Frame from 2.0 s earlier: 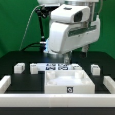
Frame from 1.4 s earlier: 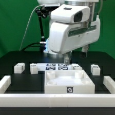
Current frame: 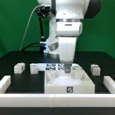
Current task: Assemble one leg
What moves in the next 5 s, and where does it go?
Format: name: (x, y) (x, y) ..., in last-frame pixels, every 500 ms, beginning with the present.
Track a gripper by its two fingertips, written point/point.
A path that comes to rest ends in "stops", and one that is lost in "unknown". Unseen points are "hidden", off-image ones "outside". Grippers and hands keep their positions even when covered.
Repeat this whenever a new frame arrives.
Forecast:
white square tabletop: (68, 82) (68, 82) (68, 82) (68, 82) (68, 82) (67, 83) (70, 84) (83, 86) (88, 86) stops
gripper: (67, 72)/(69, 66) (70, 73)/(69, 68) (67, 73)/(66, 68) (64, 76)/(64, 70) (64, 78)/(63, 73) (63, 76)/(63, 75) (66, 76)/(66, 75) (79, 79)/(79, 79) (81, 80)/(80, 79) (81, 83)/(79, 76) (82, 82)/(80, 76)

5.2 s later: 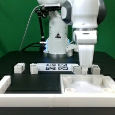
gripper: (85, 75)/(83, 69) (89, 68)/(89, 64) (85, 68)/(93, 64) (86, 67)/(101, 65) (87, 67)/(103, 66) (89, 68)/(105, 66) (89, 67)/(104, 66) (88, 68)/(103, 67) (88, 70)/(102, 70) (89, 70)/(101, 70) (91, 70)/(98, 70)

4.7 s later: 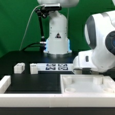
white table leg with tags: (95, 70) (95, 70) (98, 60) (101, 59) (107, 55) (111, 57) (111, 59) (109, 62) (107, 66) (107, 74) (109, 76)
gripper: (91, 70)/(98, 70) (91, 70)/(98, 70) (95, 59)/(102, 59) (98, 60)/(105, 60) (102, 56)/(109, 55) (107, 56)/outside (108, 55)/outside (107, 57)/(114, 56) (103, 64)/(112, 63) (103, 71)/(112, 70) (104, 73)/(113, 72)

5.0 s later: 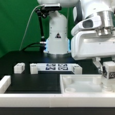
white table leg with tags: (109, 76) (108, 77) (108, 78) (108, 79) stops
gripper: (104, 73)/(113, 72) (104, 75)/(113, 74) (101, 76)/outside (99, 76)/outside (98, 69)/outside (98, 72)/outside (100, 74)/outside (99, 78)/outside (105, 76)/(114, 74) (105, 76)/(114, 75) (104, 76)/(114, 77)

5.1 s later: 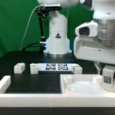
gripper: (104, 75)/(114, 77) (104, 75)/(113, 78) (105, 74)/(111, 78) (107, 74)/(111, 78) (103, 72)/outside (99, 74)/outside (98, 77)/outside (103, 77)/outside (104, 77)/(114, 76) (103, 75)/(112, 78) (105, 75)/(110, 78)

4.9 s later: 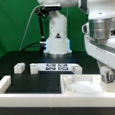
gripper: (105, 75)/(110, 78) (108, 74)/(110, 79) (105, 72)/(114, 81) (101, 74)/outside (100, 75)/outside (97, 77)/outside (103, 76)/(113, 76) (103, 76)/(113, 77) (103, 76)/(110, 78) (106, 75)/(109, 79) (104, 73)/(112, 81)

